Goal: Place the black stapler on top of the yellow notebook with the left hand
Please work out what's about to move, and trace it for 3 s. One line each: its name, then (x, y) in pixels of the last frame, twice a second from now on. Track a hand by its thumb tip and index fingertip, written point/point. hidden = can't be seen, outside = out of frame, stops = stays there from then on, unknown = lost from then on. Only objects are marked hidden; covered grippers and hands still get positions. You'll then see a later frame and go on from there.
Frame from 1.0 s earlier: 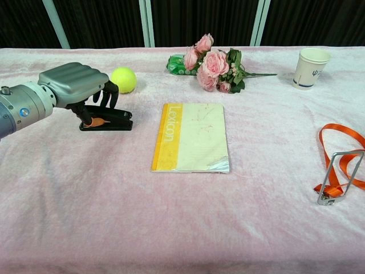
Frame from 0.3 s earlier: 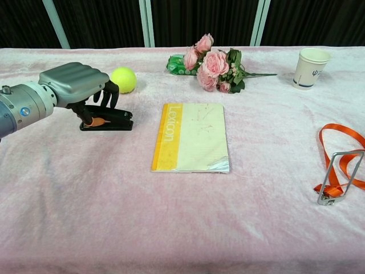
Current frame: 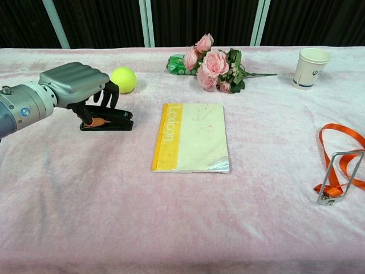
black stapler: (106, 118) (109, 113) (159, 87) (187, 108) (189, 116) stops
left robot hand: (104, 122)/(112, 108) (106, 116)/(114, 103) (155, 87)/(163, 73) (186, 110)/(194, 97) (189, 118)/(197, 106) (190, 119)/(198, 107) (183, 119)/(199, 94)

